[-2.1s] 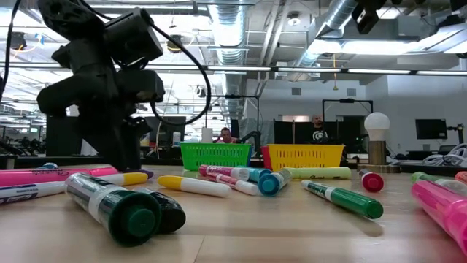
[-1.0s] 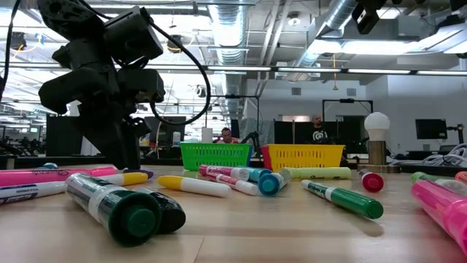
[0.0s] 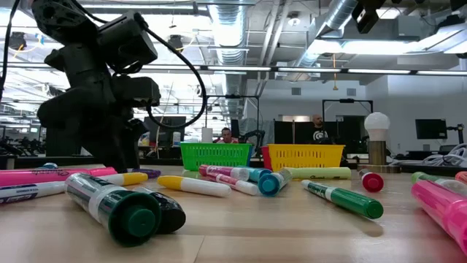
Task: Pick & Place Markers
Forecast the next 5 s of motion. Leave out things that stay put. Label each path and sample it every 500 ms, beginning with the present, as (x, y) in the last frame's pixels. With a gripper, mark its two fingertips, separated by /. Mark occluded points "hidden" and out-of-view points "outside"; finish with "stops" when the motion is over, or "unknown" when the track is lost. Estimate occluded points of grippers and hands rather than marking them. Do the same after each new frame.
purple marker: (137, 173) (138, 173) (140, 171) (166, 128) (203, 46) (210, 7) (209, 2) stops
robot's left gripper: (135, 177)/(122, 179) (132, 179)/(124, 180) (131, 183)/(128, 184) (172, 131)/(172, 129) (214, 36)/(214, 31) (215, 1)/outside outside outside outside stops
robot's right gripper: outside outside outside outside outside/(292, 6) outside/(239, 13) outside/(226, 14) outside/(227, 18) outside/(215, 17) outside/(207, 14) outside/(207, 9)

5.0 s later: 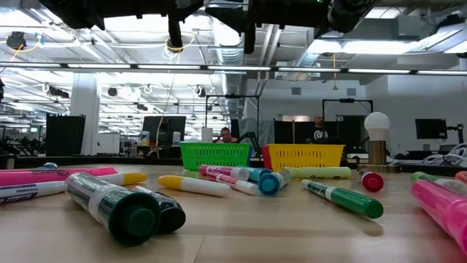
purple marker: (207, 1) (207, 2) (207, 3) (211, 7) (228, 28) (263, 56) (274, 83) hidden hidden hidden hidden
robot's left gripper: outside outside outside outside (177, 8)/outside (170, 35)/(168, 17) (167, 57)/(167, 39) (167, 56)/(166, 39) (167, 57)/(166, 41) (162, 71)/(160, 55) (163, 69)/(161, 53)
robot's right gripper: outside/(207, 9) (206, 2)/(206, 3) (206, 3)/(206, 5) (206, 3)/(207, 5) (226, 34)/(227, 35) (261, 63)/(262, 63) (272, 93)/(273, 94) (285, 134)/(286, 134) (295, 150)/(295, 150) (298, 153)/(299, 153) (297, 153)/(299, 153)

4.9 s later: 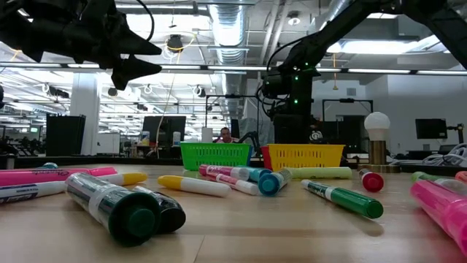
robot's left gripper: (163, 69)/(161, 53) (163, 68)/(161, 52) (163, 68)/(161, 52) (164, 62)/(161, 43) (163, 27)/(155, 2) (193, 1)/outside (179, 66)/(183, 33) (161, 80)/(175, 45) (168, 86)/(186, 55) (139, 128)/(166, 106) (107, 150)/(133, 138)
robot's right gripper: (297, 153)/(299, 153) (292, 139)/(294, 139) (265, 83)/(266, 85) (263, 13)/(262, 19) outside outside outside stops

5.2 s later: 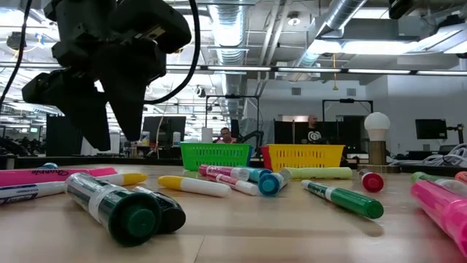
white marker with yellow cap: (114, 180) (114, 180) (117, 180) (121, 180) (123, 180) (123, 180) (124, 180) (139, 156) (175, 95) (211, 35) (241, 6)
robot's left gripper: (106, 151)/(132, 139) (107, 176)/(134, 166) (110, 183)/(136, 176) (119, 189)/(144, 184) (120, 189)/(144, 184) (120, 190)/(144, 185) (118, 190)/(134, 188) (129, 188)/(133, 187) (160, 136)/(165, 133) (220, 34)/(223, 29) (244, 8)/(246, 2)

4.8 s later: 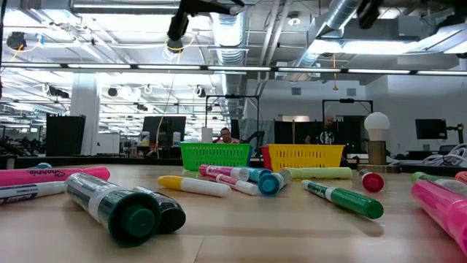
white marker with yellow cap: (239, 7) (244, 5) (245, 4) (246, 2) (246, 2) (245, 3) (245, 4) (245, 5) (247, 13) (257, 35) (275, 61)
robot's left gripper: (240, 11)/(243, 4) (246, 8)/(248, 2) (247, 8)/(249, 1) (247, 6)/outside (247, 5)/outside (247, 6)/outside (247, 7)/outside (243, 16)/outside (225, 4)/outside (189, 30)/(196, 4) (175, 63)/(183, 43)
robot's right gripper: outside outside/(283, 5) outside/(248, 8) outside/(245, 15) outside/(234, 21) outside/(236, 18) (237, 6)/(237, 11) (237, 9)/(237, 11) (239, 24)/(239, 26) (254, 44)/(254, 45) (276, 64)/(276, 65)

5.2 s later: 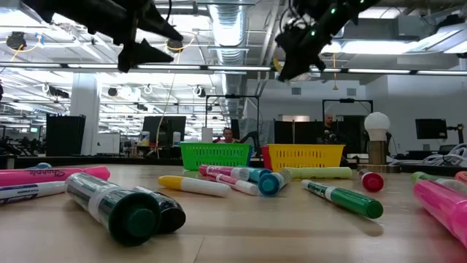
white marker with yellow cap: (282, 71) (282, 104) (287, 127) (291, 140) (292, 146) hidden hidden hidden hidden hidden hidden
robot's left gripper: (176, 57)/(182, 37) (161, 55)/(165, 35) (154, 72)/(158, 55) (154, 72)/(158, 55) (154, 72)/(157, 56) (154, 72)/(157, 55) (154, 71)/(157, 55) (154, 71)/(157, 54) (157, 63)/(157, 40) (173, 50)/(170, 21) (213, 28)/outside
robot's right gripper: (280, 82)/(281, 82) (280, 120)/(280, 120) (287, 133)/(288, 133) (291, 145)/(292, 145) (294, 155)/(295, 155) (293, 155)/(295, 155) (289, 147)/(294, 147) (282, 89)/(286, 91) (310, 35)/(312, 43) (342, 34)/(343, 45) (363, 22)/(361, 36)

